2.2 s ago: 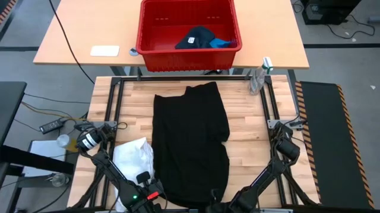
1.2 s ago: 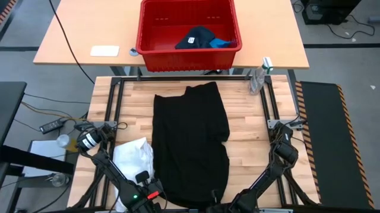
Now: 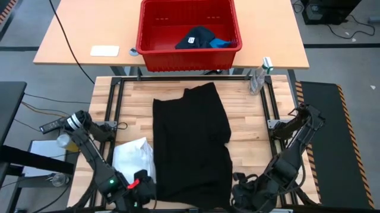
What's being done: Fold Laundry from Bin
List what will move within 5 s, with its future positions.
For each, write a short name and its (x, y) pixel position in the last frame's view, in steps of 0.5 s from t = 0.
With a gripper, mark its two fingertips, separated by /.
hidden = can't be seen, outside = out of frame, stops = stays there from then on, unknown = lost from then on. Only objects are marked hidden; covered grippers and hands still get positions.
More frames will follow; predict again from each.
black shirt: (192, 149) (192, 144) (192, 141) (192, 138) (192, 138) (192, 138) (192, 138) (192, 138) (192, 138) (192, 136) (192, 129)
robot's left gripper: (155, 198)/(155, 198) (153, 181)/(153, 181) (157, 152)/(157, 152) (155, 140)/(155, 140) (154, 130)/(158, 136) (158, 126)/(162, 132) (149, 104)/(155, 106) (151, 102)/(157, 104) (157, 107)/(160, 107) (160, 107)/(160, 107) (159, 97)/(159, 97)
robot's right gripper: (236, 210)/(236, 210) (235, 181)/(235, 181) (222, 150)/(222, 149) (214, 143)/(214, 142) (217, 132)/(218, 126) (213, 118)/(215, 113) (212, 105)/(215, 101) (209, 94)/(215, 89) (209, 91)/(214, 86) (211, 91)/(212, 90) (213, 82)/(213, 81)

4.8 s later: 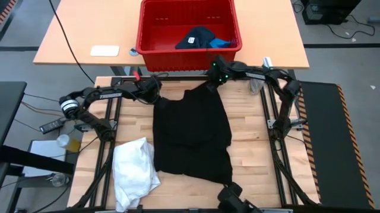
black shirt: (192, 135) (192, 125) (192, 125) (191, 132) stops
robot's left gripper: (160, 101)/(161, 101) (160, 87)/(161, 87) (166, 100)/(166, 100) (159, 111)/(159, 111) (162, 127)/(162, 127) (158, 127)/(160, 133) (165, 125)/(167, 132) (158, 143)/(160, 149) (151, 145)/(157, 150) (156, 149)/(156, 149) (153, 147)/(153, 147)
robot's right gripper: (210, 86)/(210, 86) (221, 75)/(221, 75) (218, 97)/(218, 97) (223, 116)/(223, 116) (224, 134)/(224, 133) (229, 143)/(229, 138) (227, 140)/(228, 135) (229, 150)/(229, 145) (226, 154)/(226, 149) (231, 160)/(231, 154) (221, 163)/(219, 157)

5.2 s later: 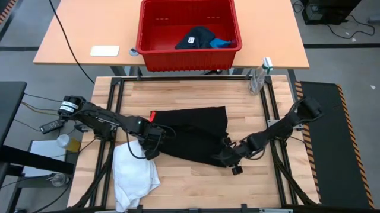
black shirt: (191, 134) (191, 133) (191, 133) (191, 133) (191, 133) (191, 133) (191, 133) (191, 133) (192, 125) stops
robot's left gripper: (150, 146)/(150, 146) (155, 148)/(155, 148) (144, 149)/(146, 156) (170, 136)/(173, 141) (175, 123)/(177, 128) (181, 135)/(181, 141) (180, 134)/(181, 139) (182, 120)/(184, 124) (182, 118)/(184, 122) (178, 110)/(181, 115) (156, 109)/(159, 113)
robot's right gripper: (222, 164)/(221, 158) (231, 155)/(229, 150) (236, 154)/(235, 149) (215, 155)/(215, 150) (200, 156)/(201, 153) (197, 145)/(200, 143) (198, 144)/(200, 142) (208, 153)/(209, 149) (219, 137)/(221, 134) (220, 123)/(223, 120) (215, 148)/(217, 145)

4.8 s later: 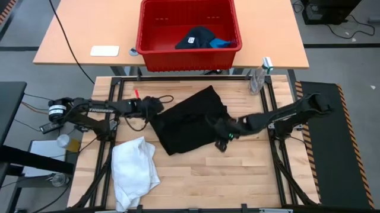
black shirt: (191, 121) (196, 125) (200, 130) (204, 134) (204, 135) (204, 135) (204, 135) (203, 137) (197, 146) (189, 155) (189, 153)
robot's left gripper: (161, 112)/(164, 117) (151, 100)/(155, 105) (156, 124)/(159, 128) (180, 150)/(181, 156) (172, 156)/(170, 163) (173, 157)/(166, 166) (180, 161)/(173, 166) (179, 165)/(179, 165) (177, 175)/(177, 175) (175, 177)/(175, 177) (173, 168)/(173, 168)
robot's right gripper: (215, 139)/(217, 135) (210, 151)/(213, 148) (222, 146)/(225, 142) (227, 150)/(228, 146) (217, 167)/(218, 162) (213, 173)/(214, 165) (218, 177)/(219, 171) (218, 175)/(219, 168) (214, 178)/(214, 169) (211, 197)/(209, 187) (206, 197)/(204, 182)

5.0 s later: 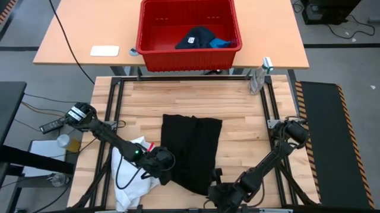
black shirt: (189, 153) (189, 153) (189, 152) (198, 167) (204, 174) (206, 168) (209, 165) (212, 163) stops
robot's left gripper: (173, 168)/(173, 168) (170, 166)/(170, 166) (171, 165)/(171, 165) (176, 181)/(176, 181) (183, 176)/(183, 176) (189, 161)/(189, 161) (194, 148)/(194, 148) (198, 140)/(198, 141) (202, 130)/(202, 132) (197, 133)/(197, 137) (195, 139)/(194, 143)
robot's right gripper: (206, 197)/(204, 182) (200, 196)/(200, 182) (197, 189)/(198, 180) (207, 208)/(206, 206) (214, 208)/(214, 207) (210, 201)/(211, 200) (212, 193)/(212, 192) (207, 189)/(208, 188) (206, 189)/(207, 188) (207, 187)/(208, 187) (210, 184)/(210, 184)

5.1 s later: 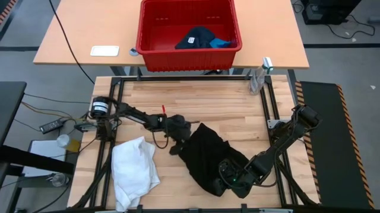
black shirt: (213, 160) (211, 155) (209, 150) (206, 145) (201, 139) (201, 136) (200, 135) (200, 135) (198, 137) stops
robot's left gripper: (193, 146)/(192, 149) (187, 156)/(185, 160) (187, 158)/(185, 162) (188, 158)/(186, 162) (189, 159)/(187, 163) (189, 158)/(188, 162) (190, 155)/(190, 159) (183, 155)/(183, 159) (191, 144)/(192, 148) (179, 147)/(179, 151) (184, 143)/(185, 147)
robot's right gripper: (210, 184)/(210, 183) (218, 174)/(219, 174) (227, 155)/(228, 154) (222, 141)/(222, 140) (215, 132)/(217, 131) (211, 124)/(216, 122) (208, 111)/(217, 107) (204, 133)/(210, 127) (197, 139)/(202, 134) (202, 136)/(207, 131) (200, 133)/(205, 128)

